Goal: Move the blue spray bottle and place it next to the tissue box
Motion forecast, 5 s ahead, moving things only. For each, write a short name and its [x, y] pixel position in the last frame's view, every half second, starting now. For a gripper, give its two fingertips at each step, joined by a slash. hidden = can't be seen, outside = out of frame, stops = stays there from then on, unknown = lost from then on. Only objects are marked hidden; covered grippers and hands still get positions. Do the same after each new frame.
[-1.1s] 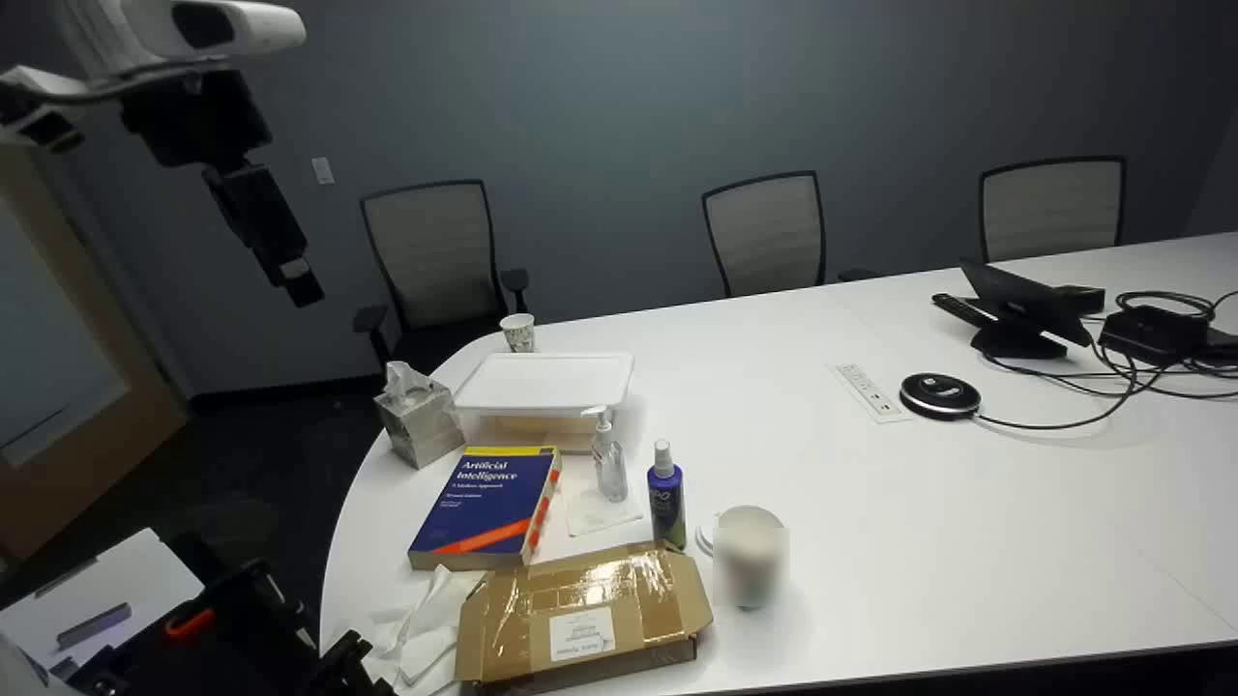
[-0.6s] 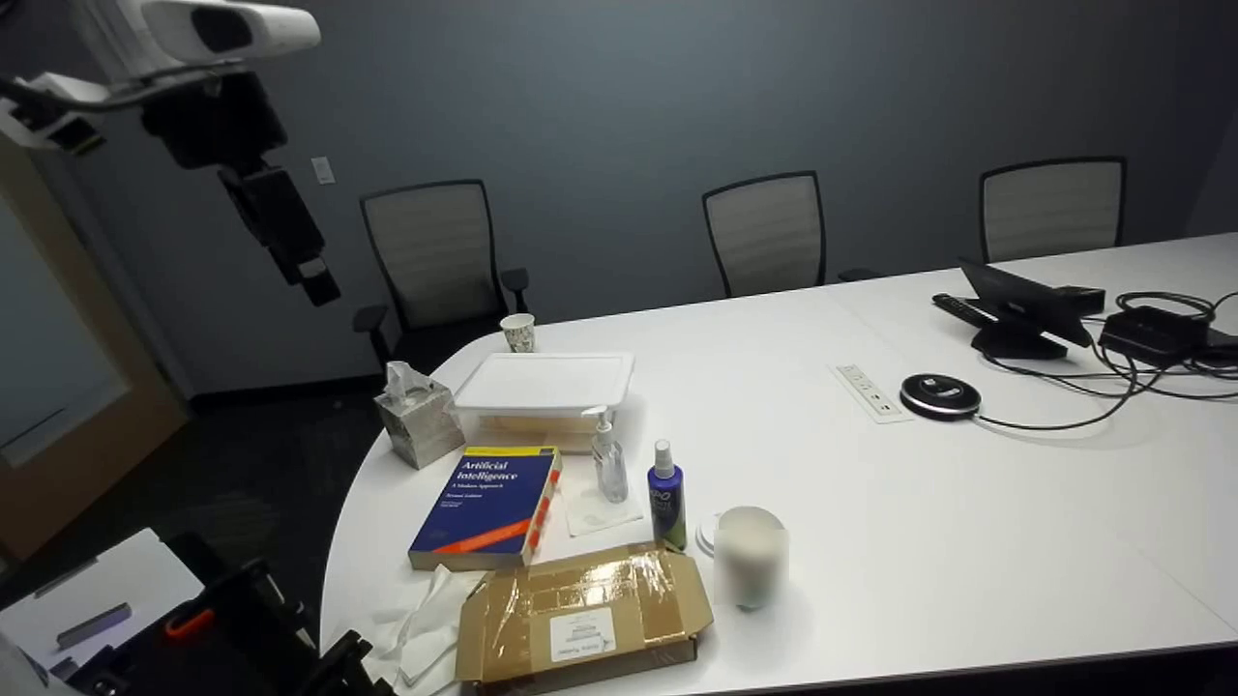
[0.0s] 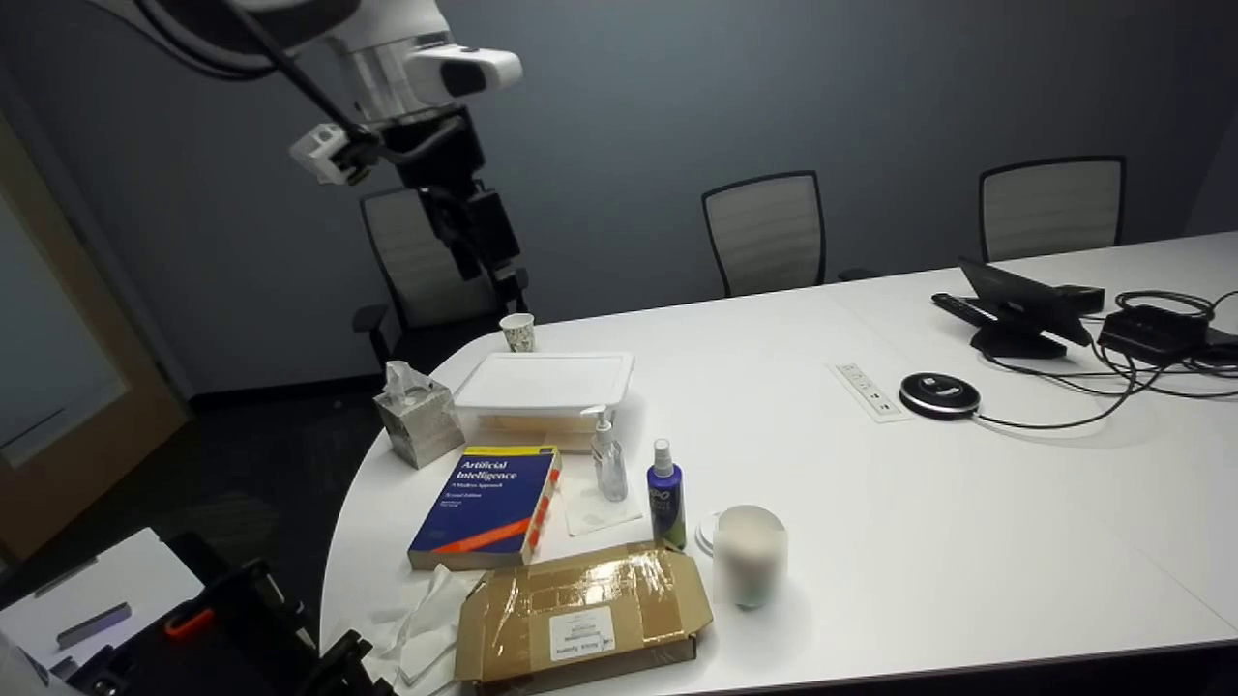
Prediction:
blue spray bottle: [665, 499] [665, 499] [665, 499] [665, 499] [665, 499] [665, 499] [665, 498] [665, 497] [674, 450] [612, 403] [523, 392]
gripper: [513, 297]/[476, 277] [628, 336]/[588, 317] [675, 409]/[636, 380] [685, 450]/[649, 415] [676, 469]/[642, 432] [675, 472]/[645, 438] [665, 467]/[654, 455] [666, 465]/[656, 454] [671, 416]/[661, 407] [604, 354]/[595, 349] [500, 340]/[491, 337]

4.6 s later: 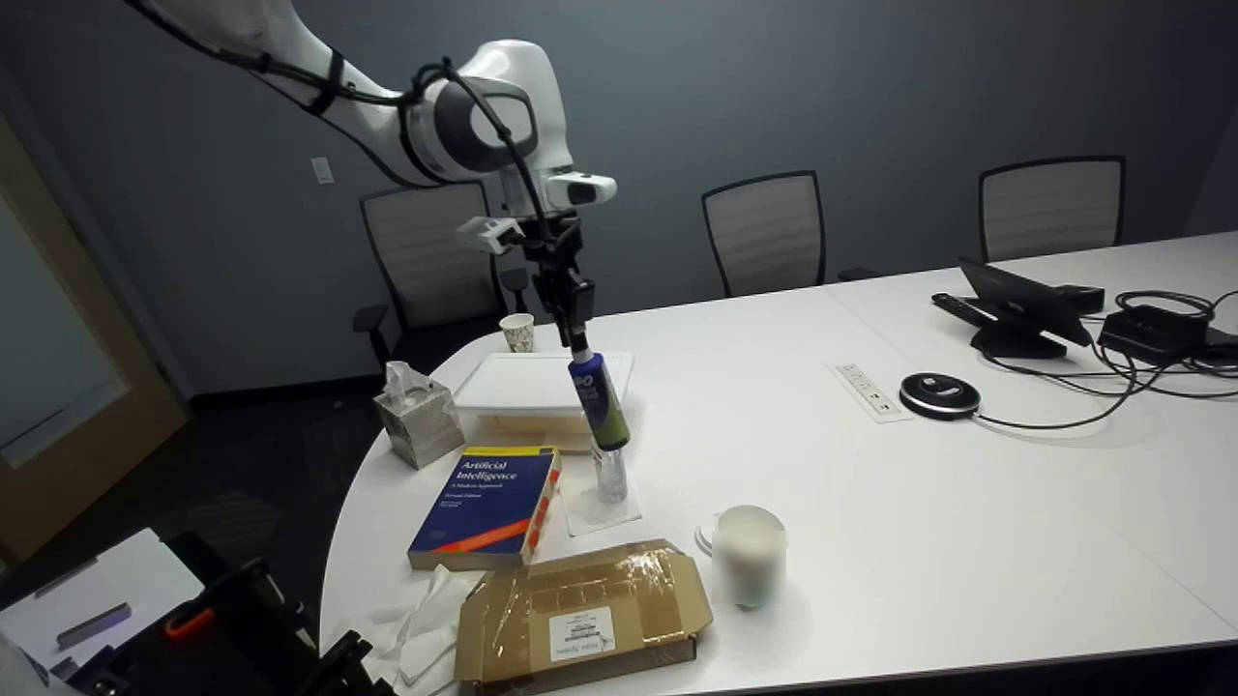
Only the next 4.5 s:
blue spray bottle: [598, 394] [505, 391] [444, 398] [402, 409] [404, 429] [406, 440] stops
gripper: [583, 349]/[575, 345] [482, 339]/[472, 337] [413, 354]/[402, 354] [389, 366]/[376, 367] [395, 391]/[380, 392] [392, 405]/[378, 406] [405, 413]/[390, 414] [421, 398]/[382, 398] [454, 355]/[413, 352] [483, 332]/[448, 324]

